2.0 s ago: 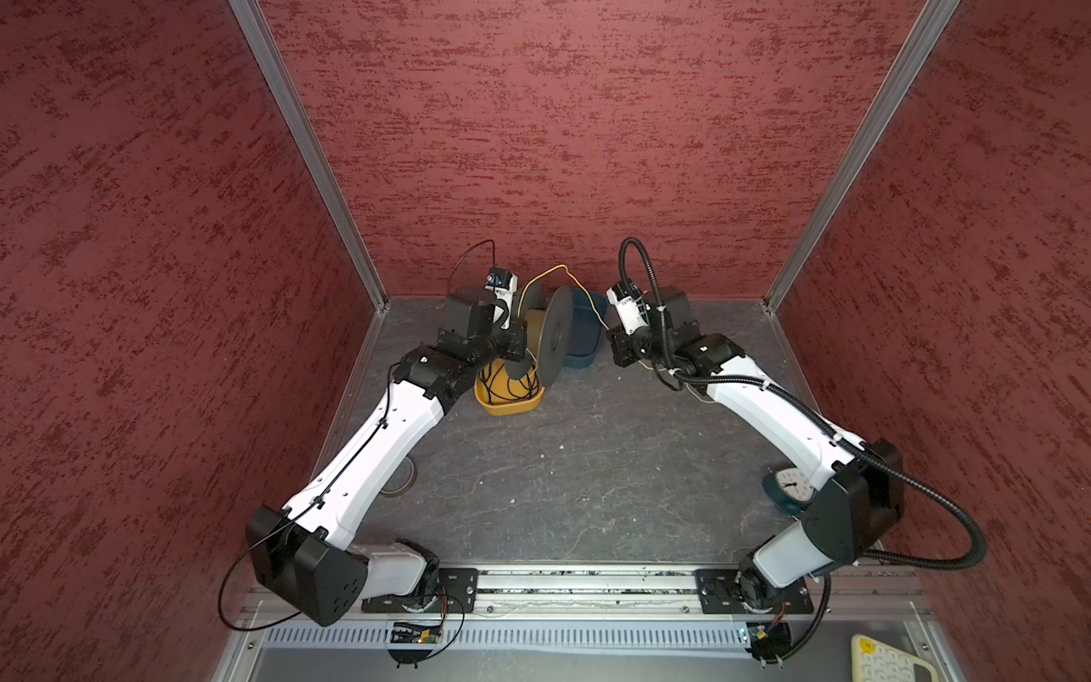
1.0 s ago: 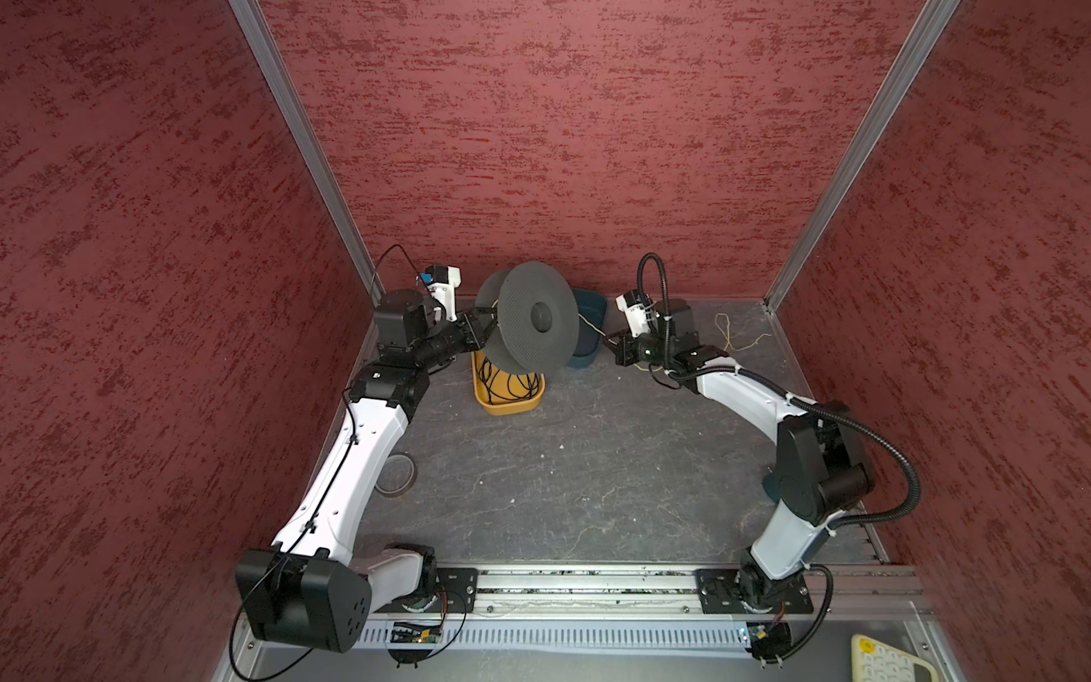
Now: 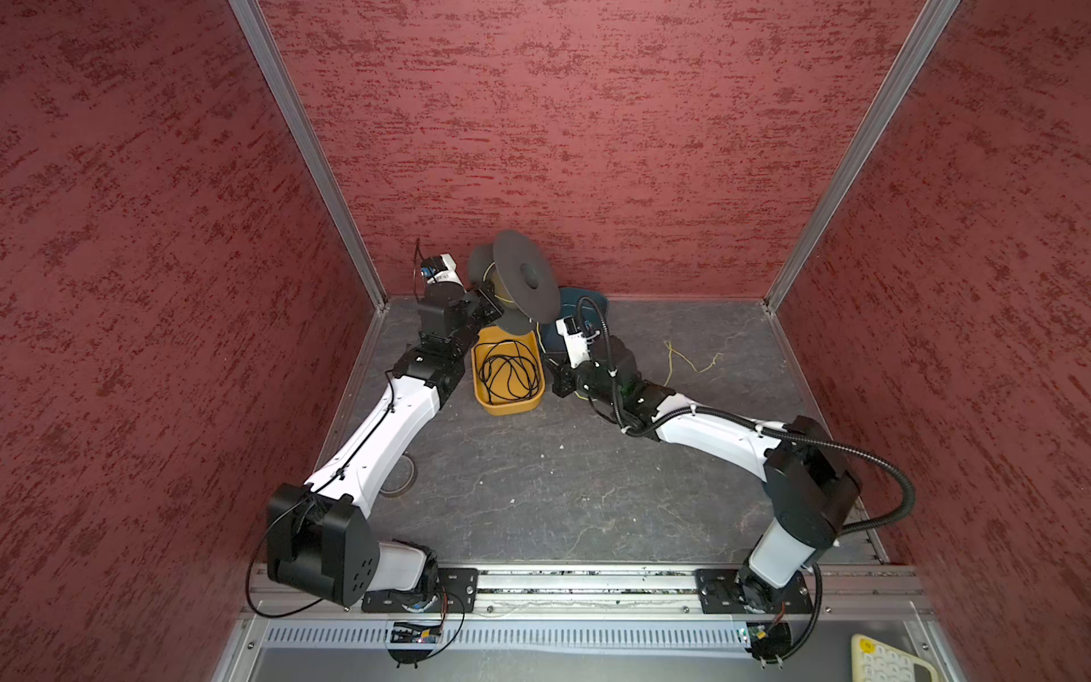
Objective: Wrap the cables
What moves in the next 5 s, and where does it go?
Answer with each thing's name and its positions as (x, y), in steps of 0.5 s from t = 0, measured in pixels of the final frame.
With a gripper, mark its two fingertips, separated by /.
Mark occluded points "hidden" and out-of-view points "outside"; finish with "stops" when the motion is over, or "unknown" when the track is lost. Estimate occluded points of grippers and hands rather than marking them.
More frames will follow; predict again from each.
dark gray cable spool: (513, 281) (516, 285) (527, 298) (531, 310) (539, 318) (540, 331) (539, 338) (539, 341) (542, 345) (549, 351) (555, 349)
robot's left gripper: (488, 284)/(490, 283) (499, 284)/(501, 283) (509, 287)/(511, 287) (514, 300)/(516, 300) (521, 302)/(524, 302) (523, 312)/(525, 312) (522, 322)/(524, 322) (523, 323)/(525, 323) (526, 327)/(528, 327) (536, 334)/(538, 335) (543, 330)/(546, 331)
robot's right gripper: (541, 358)/(541, 358) (519, 357)/(519, 357) (530, 340)/(530, 340) (550, 343)/(550, 343) (563, 346)/(570, 339) (579, 340)/(591, 330) (607, 329)/(616, 322) (599, 334)/(607, 327) (598, 329)/(601, 327) (600, 311)/(600, 311) (616, 302)/(616, 302)

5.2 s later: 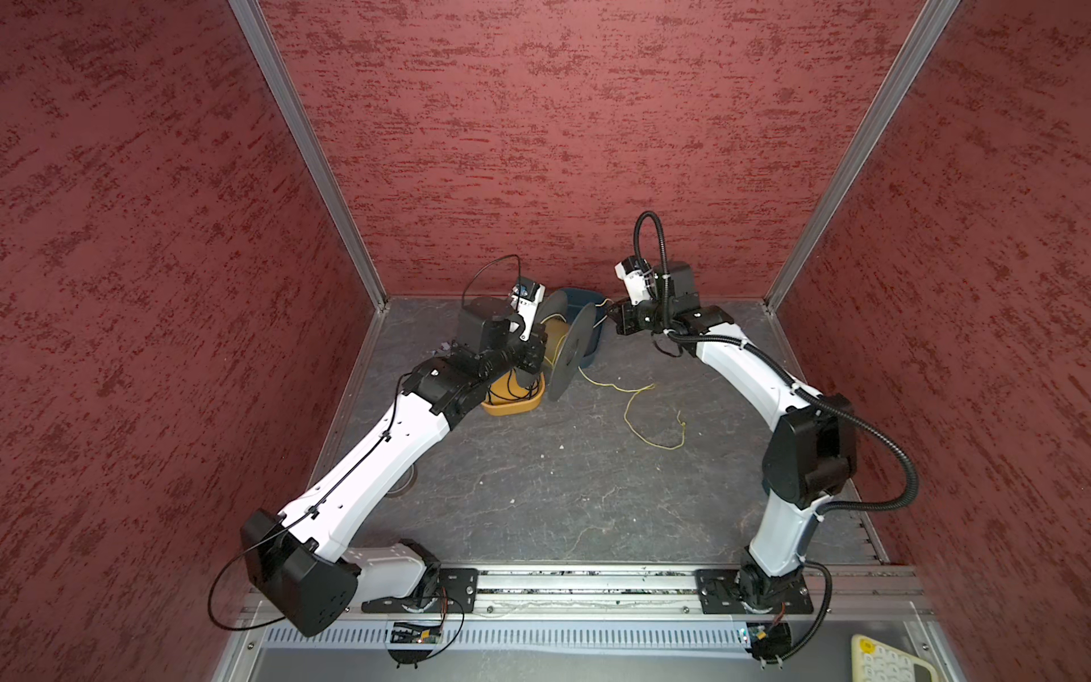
dark gray cable spool: (557, 346) (544, 343) (540, 321) (539, 302) (540, 302) (541, 303) (551, 302) (550, 300) (530, 293) (501, 292) (485, 282)
thin yellow cable: (614, 373) (589, 397) (574, 394) (587, 362) (585, 368) (578, 374) (590, 374) (588, 368) (581, 350) (583, 340) (561, 345)
robot's left gripper: (540, 326)/(543, 327) (522, 322)/(524, 322) (515, 310)/(517, 309) (509, 290)/(512, 290) (511, 289)/(513, 289) (513, 292)/(514, 291) (523, 287)/(525, 286) (525, 286)/(526, 286) (501, 282)/(503, 282) (470, 286)/(472, 285) (453, 277)/(455, 276)
robot's right gripper: (610, 310)/(610, 310) (589, 343)/(589, 343) (580, 344)/(581, 344) (584, 337)/(594, 334) (577, 347)/(594, 336) (561, 364)/(569, 357) (555, 359)/(561, 357) (555, 352)/(557, 353) (563, 349)/(563, 349) (586, 343)/(586, 343) (570, 371)/(570, 371)

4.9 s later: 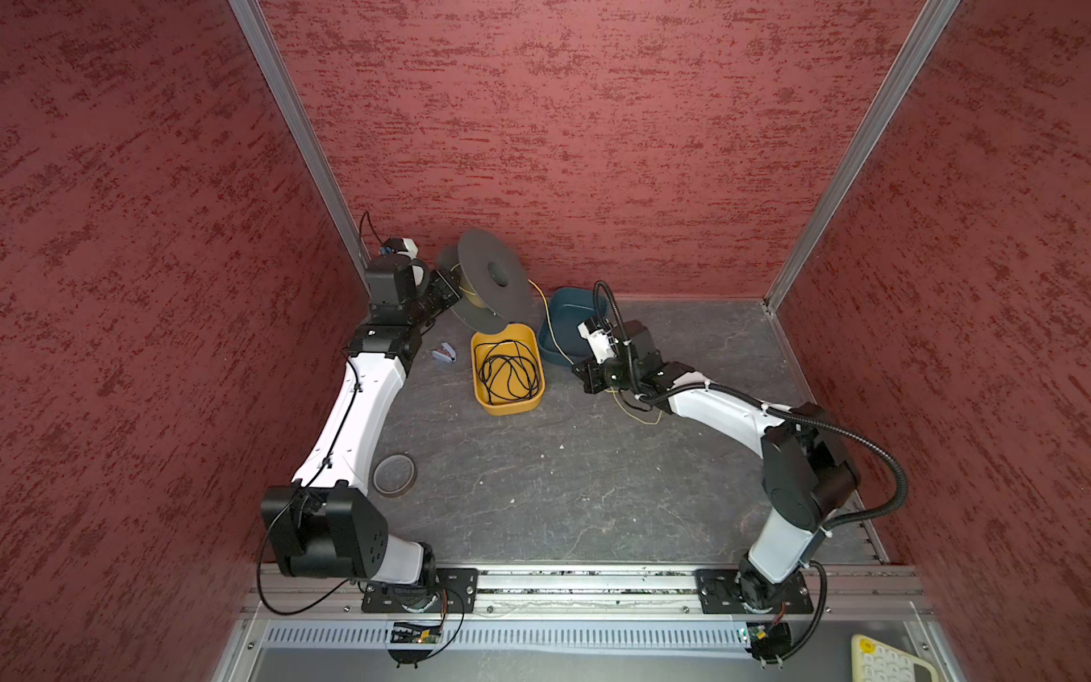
dark gray cable spool: (486, 283) (479, 275) (485, 278) (505, 278) (517, 304) (527, 309) (539, 325) (544, 341) (545, 350) stops
thin yellow cable: (564, 346) (539, 341) (525, 344) (530, 346) (546, 362) (561, 342) (570, 328) (579, 342) (586, 355) (587, 362) (585, 364)
robot's left gripper: (454, 276)/(456, 275) (451, 267)/(453, 266) (465, 270)/(466, 269) (484, 267)/(486, 266) (504, 286)/(506, 286) (506, 299)/(508, 299) (531, 308)/(533, 309) (536, 318)/(539, 319) (531, 336)/(533, 336) stops
robot's right gripper: (574, 368)/(574, 368) (551, 387)/(551, 387) (518, 385)/(519, 385) (504, 376)/(504, 376) (509, 334)/(510, 334) (545, 305)/(545, 305) (563, 275)/(563, 275) (585, 291)/(585, 291) (580, 316)/(581, 316) (592, 321)/(599, 318) (603, 332)/(614, 327)

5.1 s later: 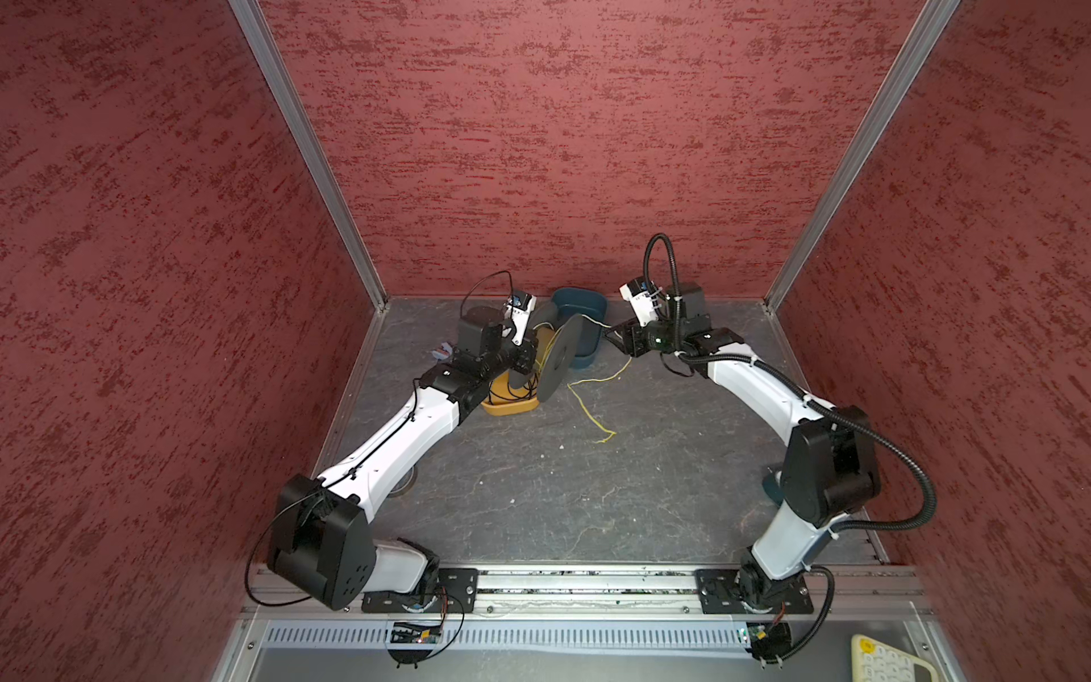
dark gray cable spool: (545, 353) (547, 349) (549, 345) (544, 338) (537, 326) (539, 316) (542, 309) (529, 298) stops
thin yellow cable: (585, 365) (586, 361) (594, 360) (590, 371) (576, 379) (558, 376) (542, 371) (551, 364) (552, 358) (546, 346) (544, 341)
robot's left gripper: (533, 332)/(535, 333) (533, 328)/(535, 329) (527, 323)/(529, 324) (518, 323)/(520, 323) (509, 313)/(510, 312) (509, 307)/(510, 306) (516, 302)/(518, 301) (504, 293)/(506, 292) (496, 290)/(498, 289) stops
robot's right gripper: (605, 334)/(616, 329) (615, 342)/(616, 342) (616, 331)/(616, 331) (603, 339)/(603, 339) (597, 347)/(597, 347) (574, 357)/(574, 357) (565, 353)/(565, 353) (559, 368)/(570, 363) (575, 370)/(596, 359) (612, 358)/(638, 346) (600, 364)/(626, 343)

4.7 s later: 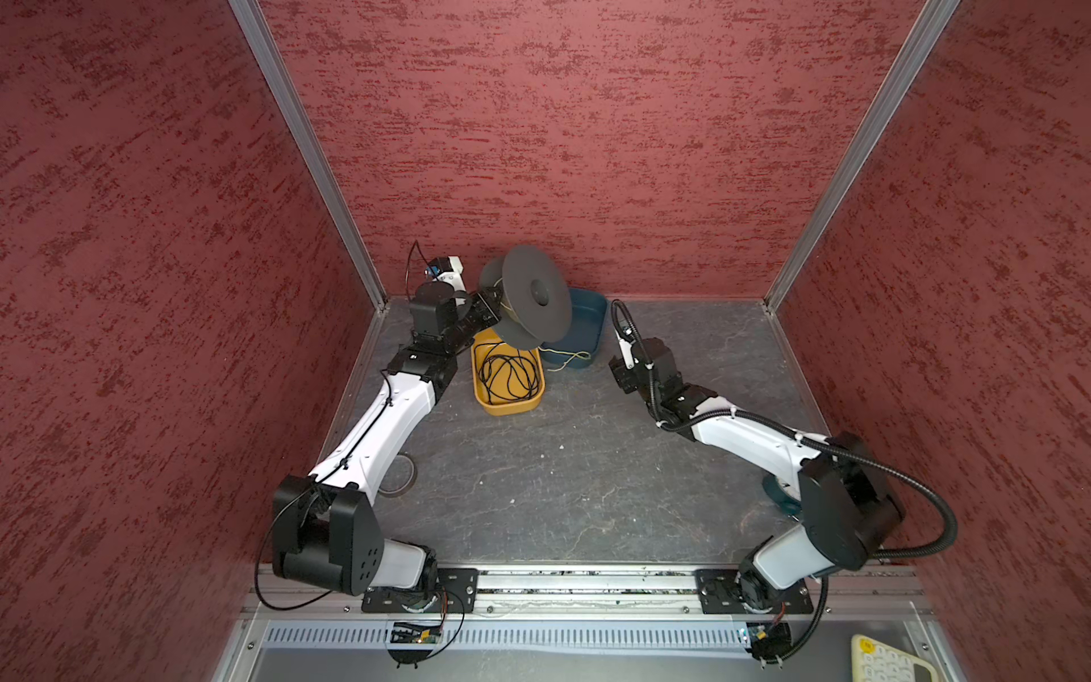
dark gray cable spool: (525, 297) (529, 296) (531, 296) (532, 298) (528, 300) (531, 308) (540, 319) (549, 334) (551, 340) stops
thin yellow cable: (542, 341) (544, 341) (545, 340) (542, 343) (538, 353) (540, 355) (548, 350) (566, 334) (578, 318) (587, 318) (591, 324)
robot's left gripper: (498, 290)/(499, 290) (499, 288)/(501, 287) (503, 289)/(505, 288) (504, 290)/(506, 289) (499, 288)/(501, 287) (511, 296)/(513, 296) (523, 302)/(525, 301) (531, 317)/(533, 317) (539, 318)/(541, 318) stops
robot's right gripper: (615, 358)/(641, 346) (586, 371)/(608, 347) (569, 367)/(586, 343) (567, 359)/(571, 354) (556, 377)/(556, 377) (547, 377)/(547, 377) (555, 339)/(555, 339) (590, 308)/(590, 308) (604, 285)/(604, 285) (619, 286)/(619, 286) (620, 299)/(620, 299)

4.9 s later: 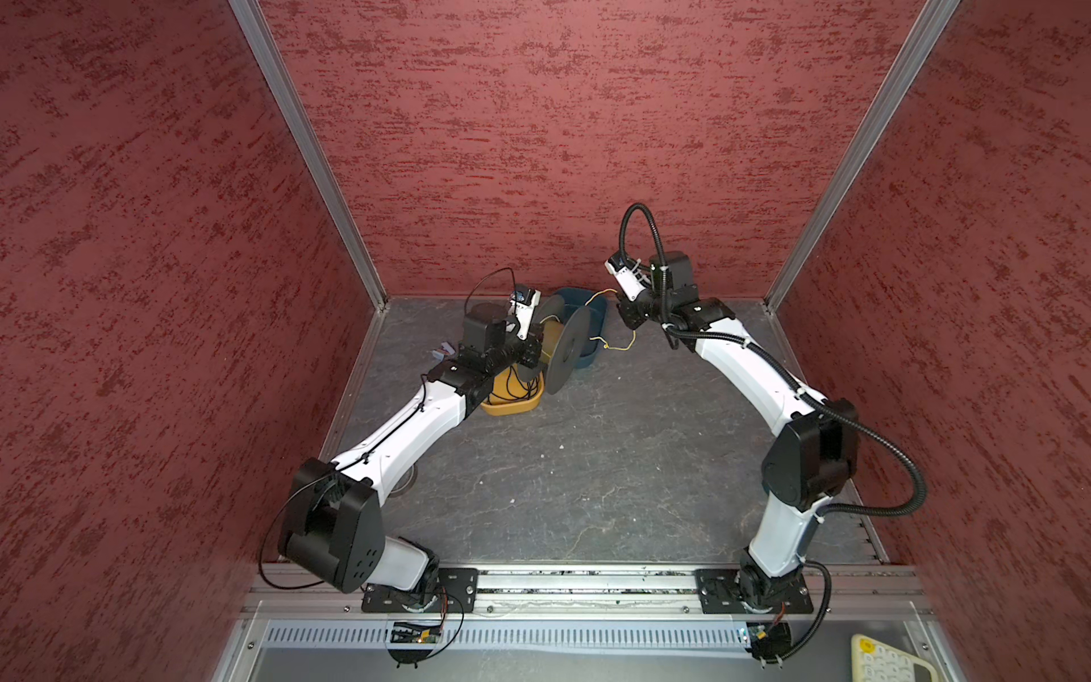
dark gray cable spool: (554, 344) (557, 336) (560, 327) (562, 316) (560, 311) (551, 308) (540, 307) (539, 314) (543, 324) (550, 330) (553, 331)
thin yellow cable: (592, 322) (587, 331) (582, 341) (576, 342) (570, 338) (564, 330) (555, 320) (556, 304) (560, 310) (567, 314) (568, 315)
robot's left gripper: (539, 326)/(541, 327) (530, 330)/(532, 330) (530, 314)/(531, 313) (532, 305)/(533, 304) (532, 304)/(533, 303) (517, 298)/(518, 297) (509, 301)/(510, 300) (510, 308)/(511, 307) (511, 315)/(512, 314) (523, 320)/(525, 319) (522, 321)/(523, 321)
robot's right gripper: (621, 294)/(621, 294) (616, 319)/(616, 319) (611, 339)/(611, 339) (592, 341)/(592, 341) (581, 339)/(581, 339) (578, 348)/(586, 344) (588, 356)/(602, 349) (614, 356)/(636, 348) (617, 351)/(643, 340) (609, 320)/(629, 312) (617, 324)/(632, 319)

